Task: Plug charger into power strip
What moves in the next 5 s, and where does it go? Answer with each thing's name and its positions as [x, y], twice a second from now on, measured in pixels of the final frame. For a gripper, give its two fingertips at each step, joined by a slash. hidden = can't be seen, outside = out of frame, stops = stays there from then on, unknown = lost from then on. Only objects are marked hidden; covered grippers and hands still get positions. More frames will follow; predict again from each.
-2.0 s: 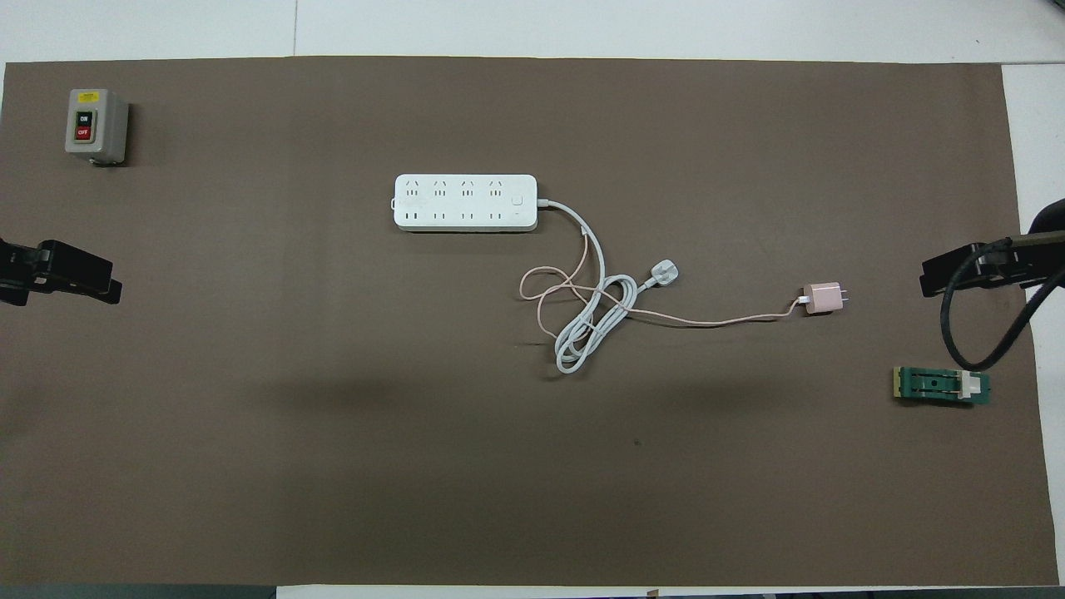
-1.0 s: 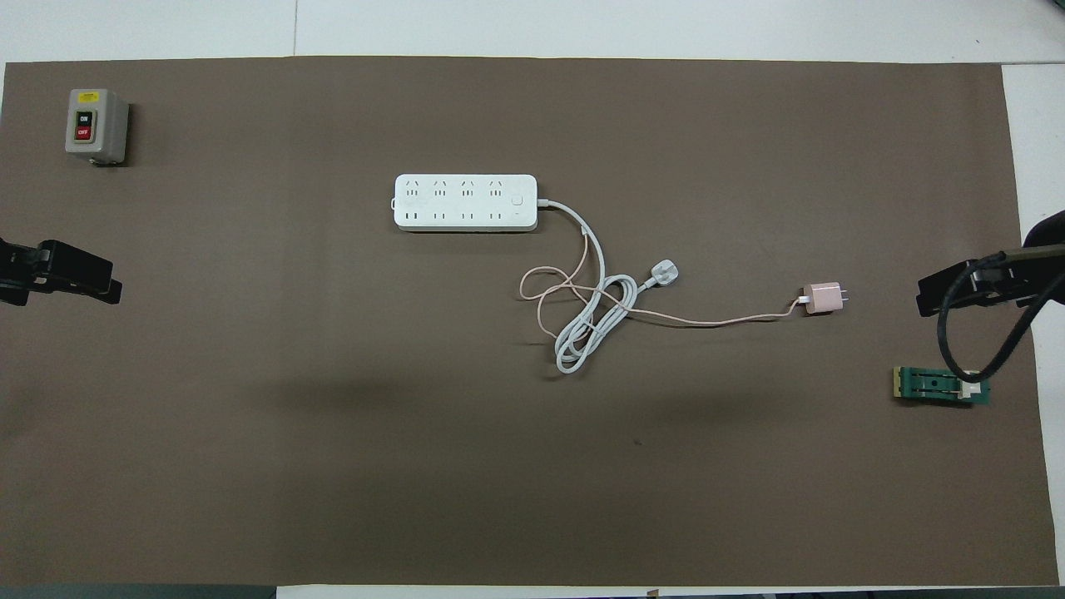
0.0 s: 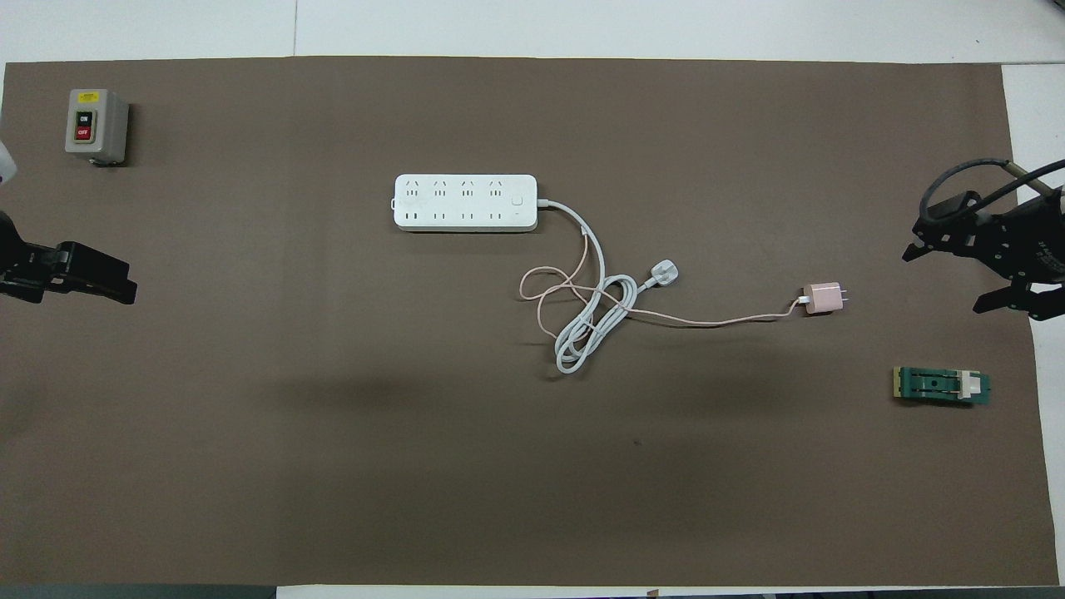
pink charger with cable: [824, 298] [824, 298] [824, 298] [824, 298] [824, 298] [822, 297] [815, 293] [791, 276] [742, 239] [645, 229] [572, 236]
robot's left gripper: [125, 294]/[37, 294] [162, 261]/[84, 263] [216, 259]/[169, 273] [285, 263]/[261, 277] [306, 268]/[294, 282] [323, 262]/[324, 278] [347, 255]/[351, 267] [384, 228]/[391, 242] [432, 219]/[432, 231] [469, 201]/[470, 215] [526, 217]/[523, 227]
robot's right gripper: [978, 302]/[911, 255] [912, 293]/[883, 238] [871, 304]/[856, 251] [851, 309]/[839, 258] [845, 318]/[831, 268] [838, 315]/[825, 266] [821, 305]/[814, 278] [798, 291]/[790, 263] [747, 247]/[739, 214] [653, 243]/[647, 209] [579, 253]/[577, 218]

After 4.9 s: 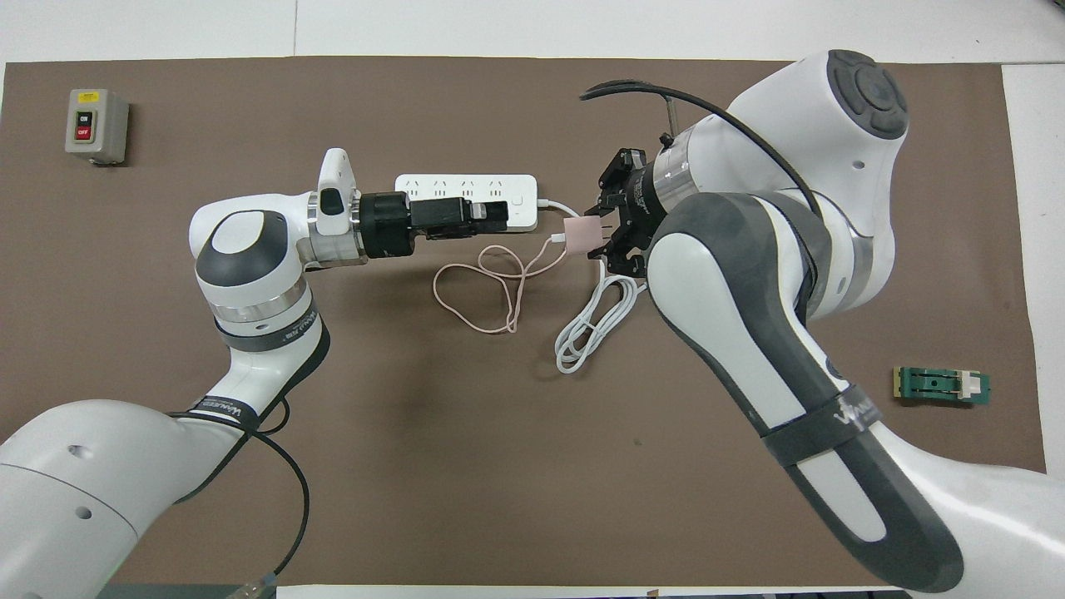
pink charger with cable: [584, 235] [541, 240] [543, 241] [544, 241] [544, 241] [544, 241] [531, 238] [468, 225] [409, 213] [371, 183] hidden
robot's left gripper: [505, 207]/[504, 218] [539, 228]/[535, 238] [523, 226]/[520, 237] [530, 232]/[528, 241] [533, 235]/[531, 243] [541, 240]/[539, 247] [542, 238]/[540, 242] [502, 224]/[501, 228] [381, 208]/[374, 204] [396, 192]/[383, 174] [411, 201]/[399, 179]
robot's right gripper: [597, 251]/[593, 216] [554, 260]/[553, 225] [555, 259]/[555, 224] [555, 259]/[555, 224] [555, 259]/[555, 224] [555, 259]/[555, 224] [555, 258]/[555, 223] [562, 266]/[561, 205] [604, 251]/[599, 179] [748, 246]/[714, 177] [860, 245]/[797, 193]

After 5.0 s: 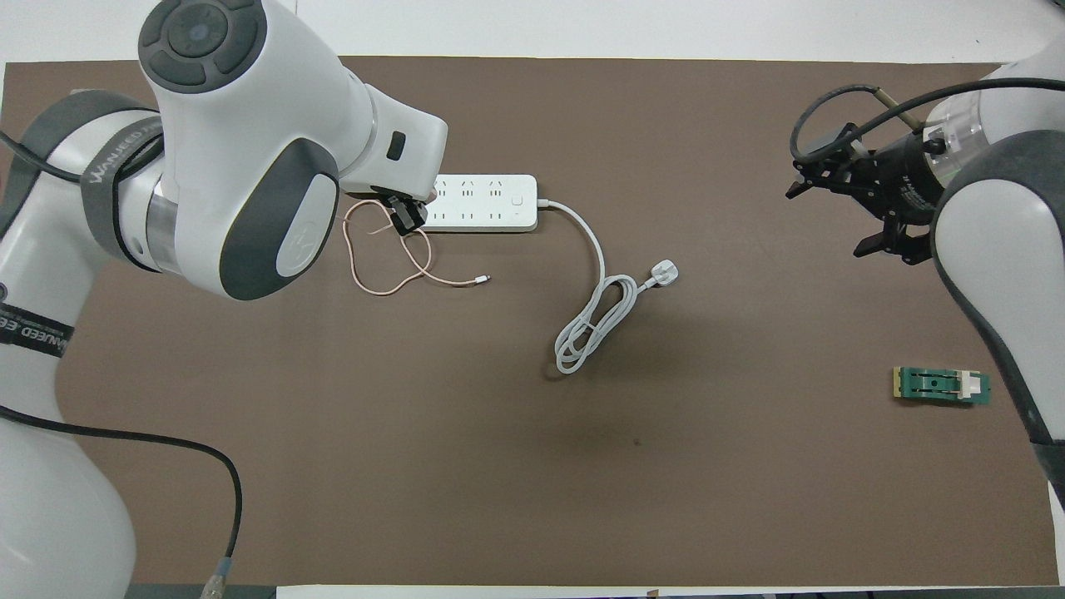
robot's left gripper: [411, 201]/[399, 179] [390, 199]/[382, 179] [393, 197]/[386, 177] [396, 203]/[390, 184] [400, 212]/[394, 193] [407, 215]/[401, 195] stops
robot's right gripper: [860, 245]/[797, 193] [934, 233]/[847, 217] [1019, 242]/[922, 254] [1022, 286]/[926, 297] [1009, 285]/[916, 296] [1009, 285]/[915, 295] [1008, 282]/[915, 292] [1017, 281]/[923, 290] stops

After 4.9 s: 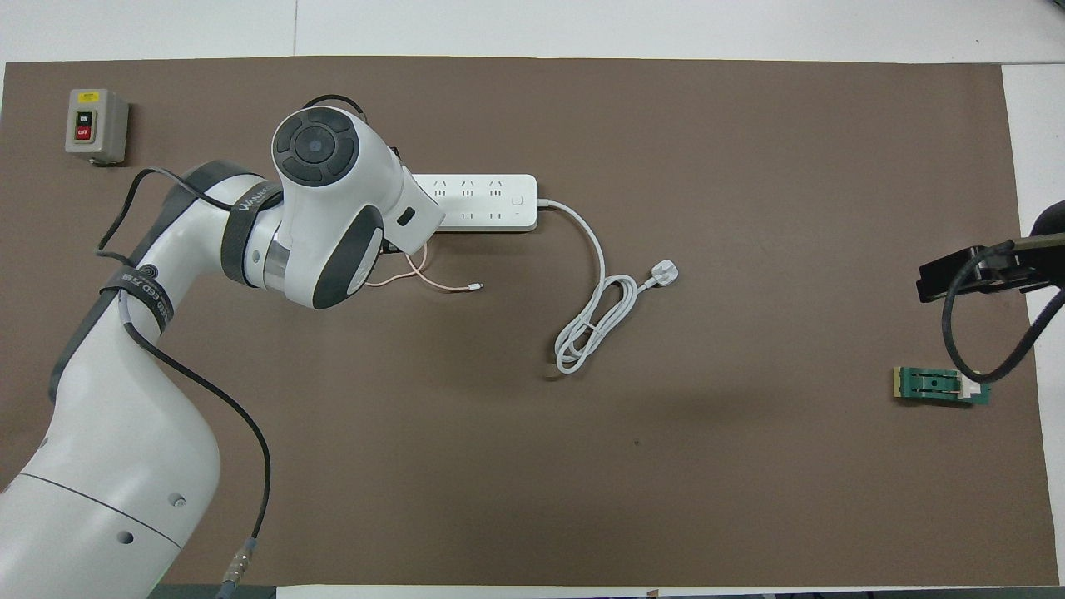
robot's left gripper: [405, 220]/[404, 200] [405, 220]/[404, 199] [404, 220]/[403, 199] [404, 219]/[404, 199] [404, 220]/[405, 200] [404, 220]/[404, 200] [404, 218]/[405, 198] [404, 219]/[408, 200] [407, 219]/[410, 199] [419, 231]/[427, 175] [383, 233]/[373, 169]

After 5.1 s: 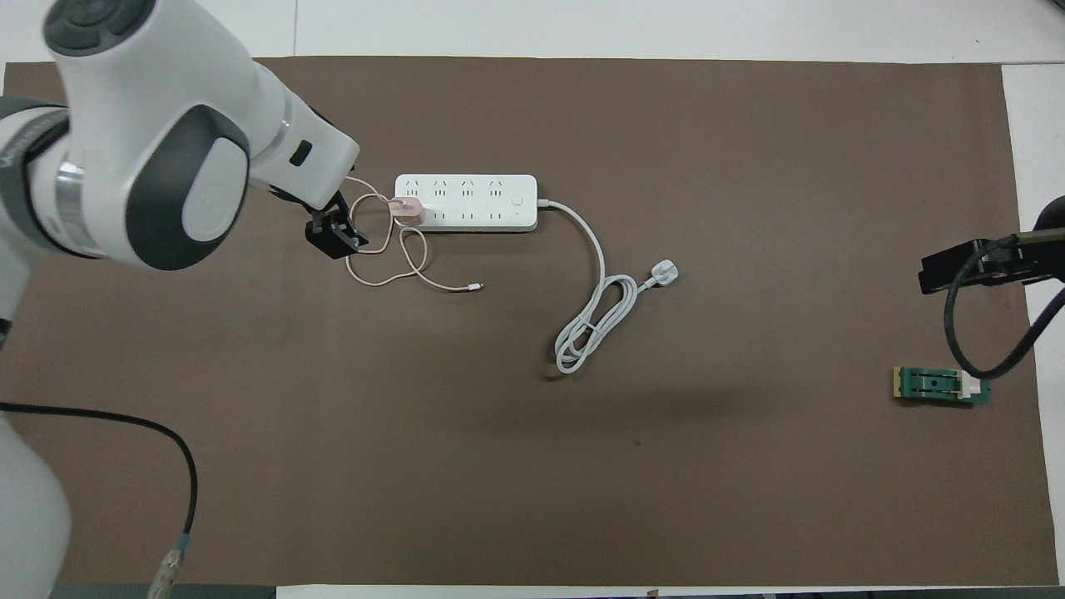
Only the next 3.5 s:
robot's left gripper: [358, 239]/[344, 171] [219, 242]/[174, 176] [173, 241]/[93, 202] [175, 231]/[85, 223] [173, 257]/[81, 261] [134, 289]/[42, 299] [129, 292]/[36, 302] [112, 285]/[20, 297]

